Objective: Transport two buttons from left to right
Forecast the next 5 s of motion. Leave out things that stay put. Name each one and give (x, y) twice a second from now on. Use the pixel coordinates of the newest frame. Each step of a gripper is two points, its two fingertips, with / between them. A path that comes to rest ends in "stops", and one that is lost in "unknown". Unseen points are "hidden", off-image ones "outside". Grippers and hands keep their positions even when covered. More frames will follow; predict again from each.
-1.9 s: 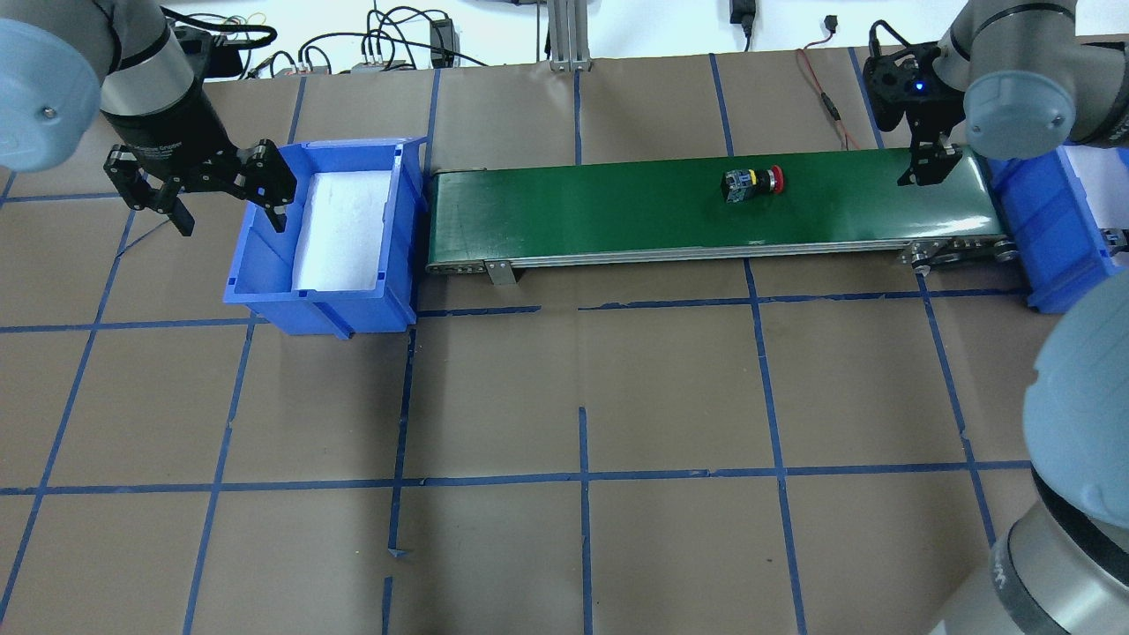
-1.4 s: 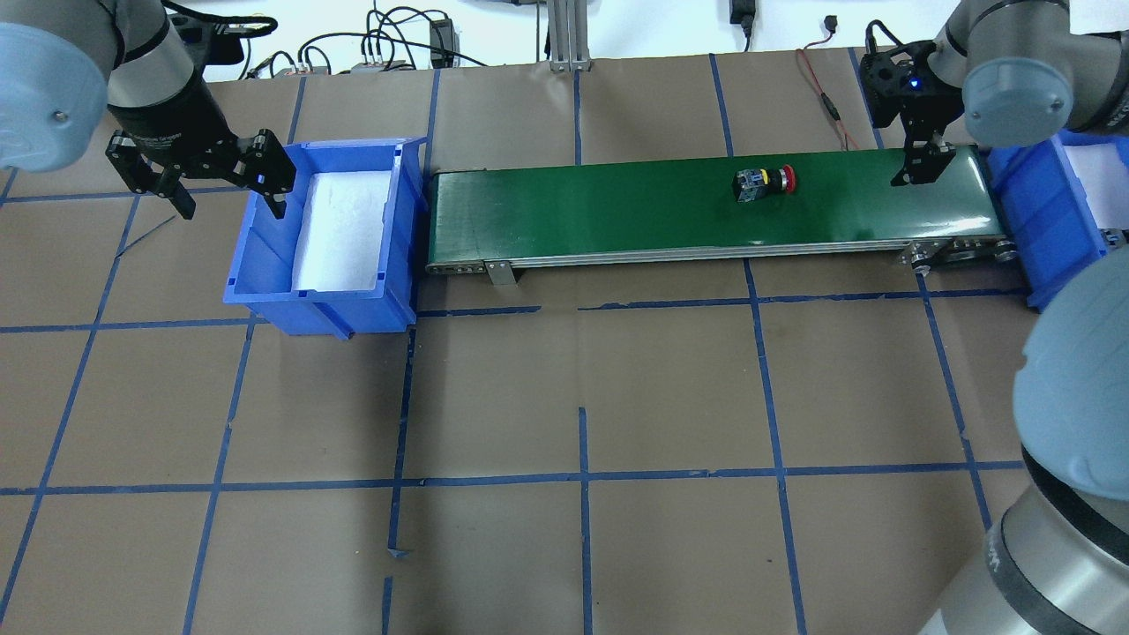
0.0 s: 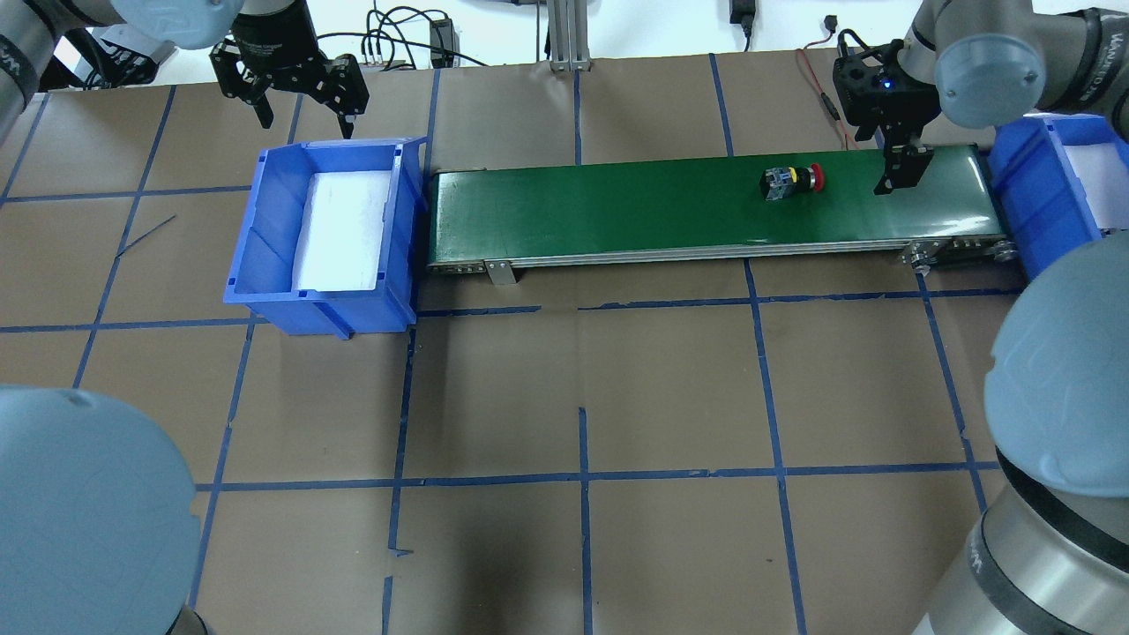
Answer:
red-capped push button: (792, 180) (802, 180) (811, 179) (822, 178) (831, 178) (898, 156) (974, 130) (1047, 109) (1076, 145) (1104, 181) (1104, 193)
robot's left gripper: (270, 124)/(344, 133) (301, 118)/(371, 125) (315, 100)/(381, 106) (315, 93)/(380, 100) (268, 81)/(342, 93) (235, 88)/(317, 103) (233, 116)/(316, 131) (207, 89)/(297, 104) (173, 56)/(270, 73) (163, 55)/(262, 73) (162, 55)/(261, 72)
robot's right gripper: (881, 189)/(864, 140) (867, 192)/(852, 142) (858, 192)/(844, 141) (845, 201)/(832, 150) (839, 211)/(827, 159) (837, 204)/(830, 173) (870, 164)/(866, 144) (1058, 120)/(1055, 98) outside (1109, 196)/(1098, 177) (1086, 214)/(1075, 195)

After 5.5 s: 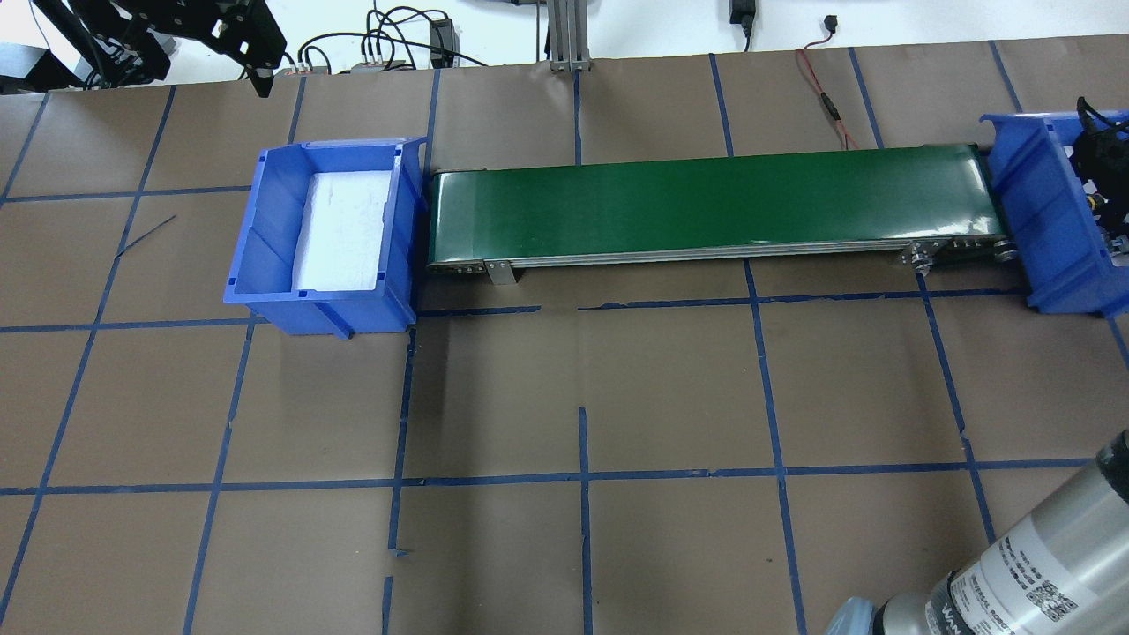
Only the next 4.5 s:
robot's left gripper: (169, 74)/(264, 91) (192, 127)/(281, 140) (174, 162)/(262, 170) (186, 168)/(272, 172) (219, 176)/(302, 177) stops
robot's right gripper: (1088, 227)/(1068, 193) outside outside outside (1017, 176)/(1043, 106) (866, 180)/(946, 140) (807, 185)/(901, 163) (817, 183)/(912, 160) stops

